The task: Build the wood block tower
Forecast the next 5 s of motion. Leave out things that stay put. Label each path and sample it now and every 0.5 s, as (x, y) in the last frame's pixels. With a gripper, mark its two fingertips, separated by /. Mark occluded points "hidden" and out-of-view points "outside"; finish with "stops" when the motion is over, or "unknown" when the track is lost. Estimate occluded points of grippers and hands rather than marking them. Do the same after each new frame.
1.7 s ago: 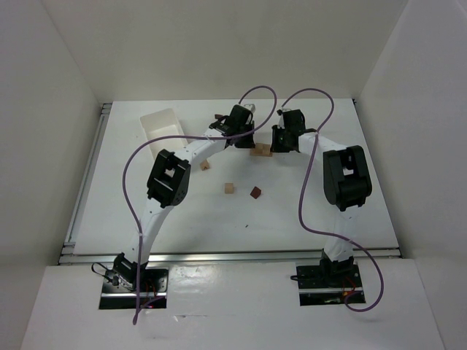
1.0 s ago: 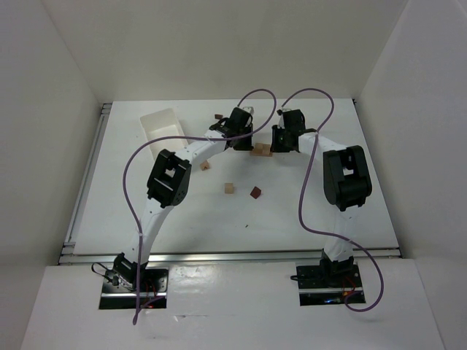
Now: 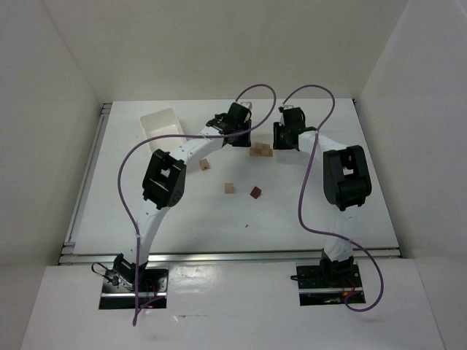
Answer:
plain light wood cube: (229, 188) (229, 188) (229, 188) (229, 188) (229, 188) (232, 181) (258, 141) (264, 136) (266, 142) stops
robot's left gripper: (245, 144)/(250, 144) (188, 126)/(213, 123) (155, 176)/(180, 167) (158, 175)/(182, 167) (160, 175)/(184, 167) (161, 174)/(185, 166) (170, 170)/(193, 163) (176, 163)/(199, 158) stops
robot's right gripper: (274, 146)/(280, 146) (255, 136)/(275, 131) (217, 179)/(236, 175) (221, 186)/(236, 184) (224, 186)/(233, 185) (228, 181)/(236, 180) (259, 137)/(268, 137) (262, 135)/(269, 134) (263, 139)/(270, 139) (264, 143)/(272, 144) (264, 143)/(272, 143)

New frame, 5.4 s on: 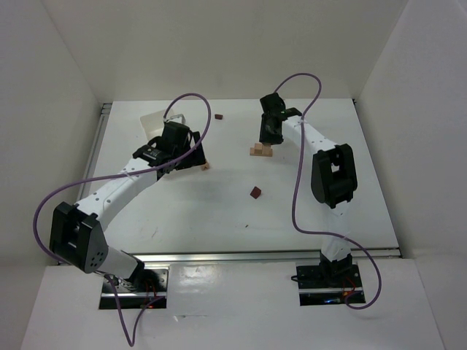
robot's left gripper: (180, 163)/(203, 158) (181, 163)/(204, 158) (181, 162)/(204, 158) (181, 162)/(204, 158) (181, 162)/(204, 157) (181, 162)/(204, 157) (181, 162)/(204, 157) (188, 157)/(211, 154) (197, 169)/(216, 163) (197, 165)/(212, 160) (195, 166)/(207, 162)
robot's right gripper: (264, 142)/(272, 143) (264, 140)/(271, 141) (263, 140)/(271, 141) (263, 140)/(271, 141) (263, 140)/(271, 141) (263, 141)/(271, 142) (261, 140)/(273, 142) (257, 132)/(279, 134) (263, 122)/(287, 123) (266, 125)/(290, 127) (267, 127)/(291, 128)

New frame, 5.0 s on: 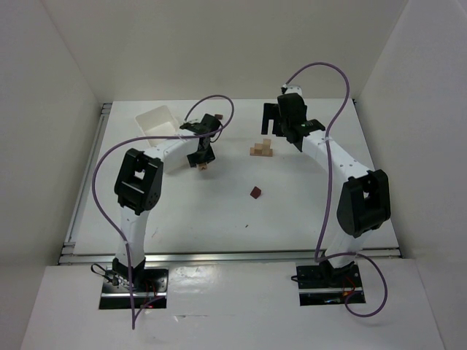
light wood cube with dark mark: (202, 165) (206, 161) (239, 127) (254, 134) (258, 138) (258, 140) stops
robot's left gripper: (196, 166)/(206, 162) (202, 163)/(208, 161) (235, 127)/(242, 127) (250, 133)/(256, 134) (254, 137)/(260, 137) (254, 139)/(260, 140) (254, 141)/(260, 141) (253, 142)/(260, 142) stops
robot's right gripper: (267, 127)/(291, 128) (267, 128)/(291, 129) (286, 134)/(310, 138) (289, 132)/(313, 136) (289, 132)/(313, 136) (289, 135)/(313, 138) (289, 137)/(312, 140) stops

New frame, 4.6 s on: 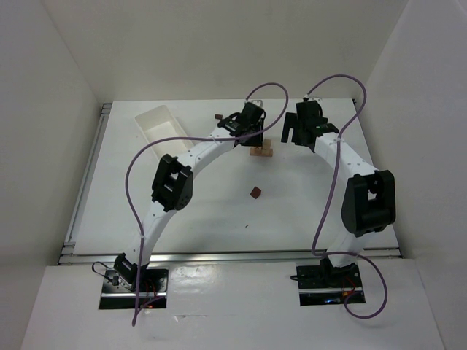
robot's left gripper: (254, 143)/(262, 144) (254, 143)/(263, 144) (250, 135)/(250, 135) (243, 136)/(243, 136) (250, 140)/(250, 140) (253, 144)/(253, 144) (254, 144)/(254, 144) (243, 143)/(248, 143) (176, 128)/(200, 121) (147, 149)/(171, 138) (150, 157)/(173, 146)
robot's right gripper: (288, 138)/(312, 142) (287, 139)/(311, 143) (284, 139)/(304, 141) (281, 146)/(292, 146) (274, 145)/(285, 145) (272, 145)/(284, 145) (272, 144)/(284, 144) (275, 142)/(289, 142) (256, 109)/(275, 105) (211, 118)/(229, 115) (210, 118)/(226, 117)

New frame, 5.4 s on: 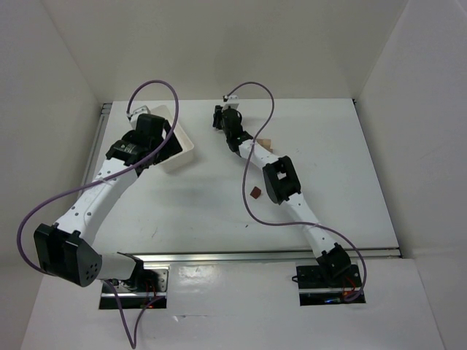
dark brown wood block: (219, 117) (219, 124) (218, 139) (221, 164) (223, 183) (225, 188) stops
robot's left gripper: (154, 158)/(176, 147) (155, 159)/(178, 148) (156, 155)/(179, 146) (167, 156)/(190, 151) (187, 161)/(207, 165) (197, 160)/(215, 170) (213, 161)/(221, 174) (221, 176)/(224, 186) (224, 182)/(226, 193) (226, 183)/(228, 192) (230, 184)/(232, 190)
robot's right gripper: (214, 116)/(222, 115) (215, 120)/(223, 118) (213, 131)/(218, 125) (221, 177)/(222, 170) (225, 192)/(226, 185) (226, 189)/(227, 176) (257, 160)/(266, 145) (266, 159)/(277, 144) (263, 163)/(274, 146) stops

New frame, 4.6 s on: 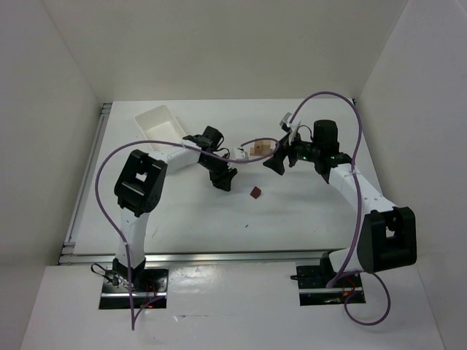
dark brown wood block: (225, 187) (225, 187) hidden hidden hidden hidden hidden hidden (261, 143) stops
robot's left gripper: (229, 183)/(230, 191) (230, 185)/(232, 191) (231, 172)/(234, 178) (256, 123)/(258, 130) (265, 125)/(266, 133) (267, 134)/(268, 142) stops
robot's right gripper: (263, 163)/(275, 145) (264, 163)/(275, 145) (265, 164)/(277, 147) (290, 148)/(310, 134) (290, 153)/(309, 139) (289, 155)/(306, 141) (288, 157)/(305, 143) (289, 156)/(305, 143) (288, 158)/(305, 145) stops

